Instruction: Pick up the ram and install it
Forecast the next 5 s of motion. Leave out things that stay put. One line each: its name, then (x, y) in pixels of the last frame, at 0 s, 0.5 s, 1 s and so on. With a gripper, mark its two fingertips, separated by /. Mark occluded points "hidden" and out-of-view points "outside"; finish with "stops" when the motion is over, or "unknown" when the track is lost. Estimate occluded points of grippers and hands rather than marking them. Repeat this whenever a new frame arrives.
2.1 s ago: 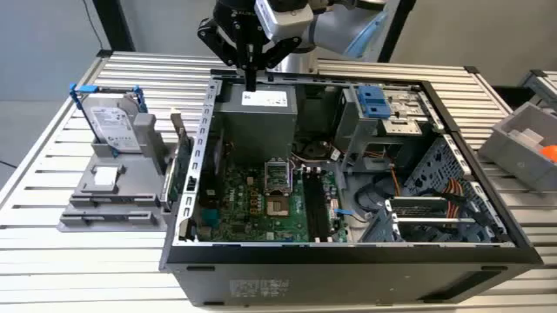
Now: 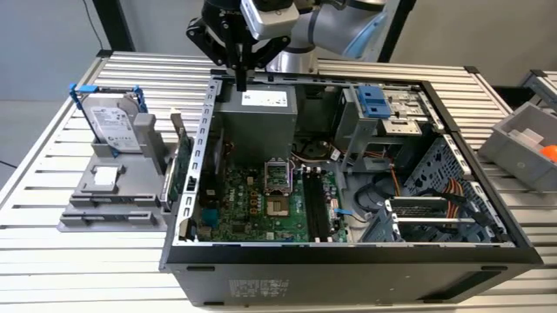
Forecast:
gripper: (244, 87)/(244, 87) (237, 87)/(237, 87) (230, 87)/(230, 87) (224, 87)/(224, 87) (217, 86)/(217, 86) (212, 86)/(212, 86) (207, 86)/(207, 86) (200, 86)/(200, 86) (192, 86)/(192, 86) (185, 85)/(185, 85) (178, 85)/(178, 85)

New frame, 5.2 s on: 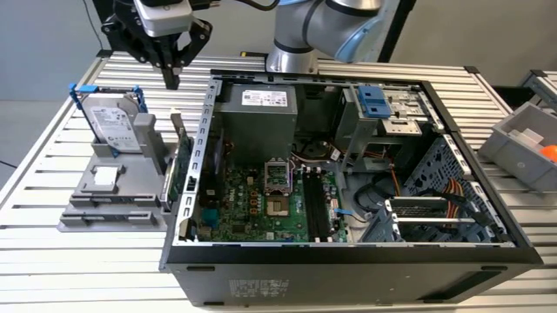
gripper: (175, 85)/(175, 85) (168, 85)/(168, 85) (159, 84)/(159, 84) (150, 84)/(150, 84) (141, 84)/(141, 84) (132, 83)/(132, 83) (123, 83)/(123, 83) (114, 83)/(114, 83) (105, 83)/(105, 83) (98, 82)/(98, 82) (97, 82)/(97, 82)

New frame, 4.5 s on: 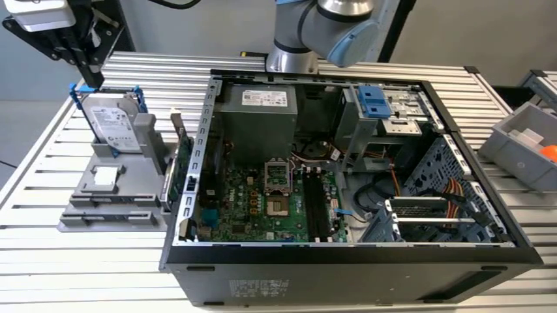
gripper: (98, 82)/(98, 82) (97, 82)/(97, 82) (94, 87)/(94, 87) (86, 92)/(86, 92) (80, 98)/(80, 98) (77, 102)/(77, 102) (75, 106)/(75, 106) (72, 110)/(72, 110) stops

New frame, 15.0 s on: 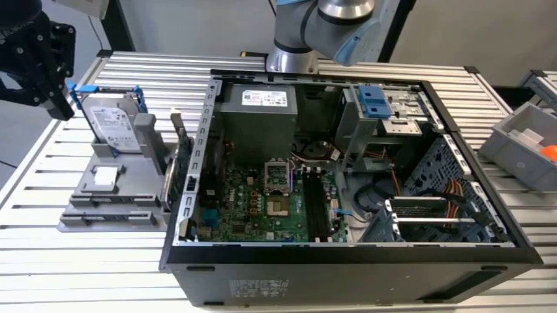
gripper: (65, 114)/(65, 114) (64, 115)/(64, 115) (64, 115)/(64, 115) (64, 115)/(64, 115) (63, 116)/(63, 116) (63, 116)/(63, 116) (68, 86)/(47, 134) (68, 86)/(47, 134) (68, 86)/(47, 134) (71, 86)/(45, 134) (74, 89)/(46, 137)

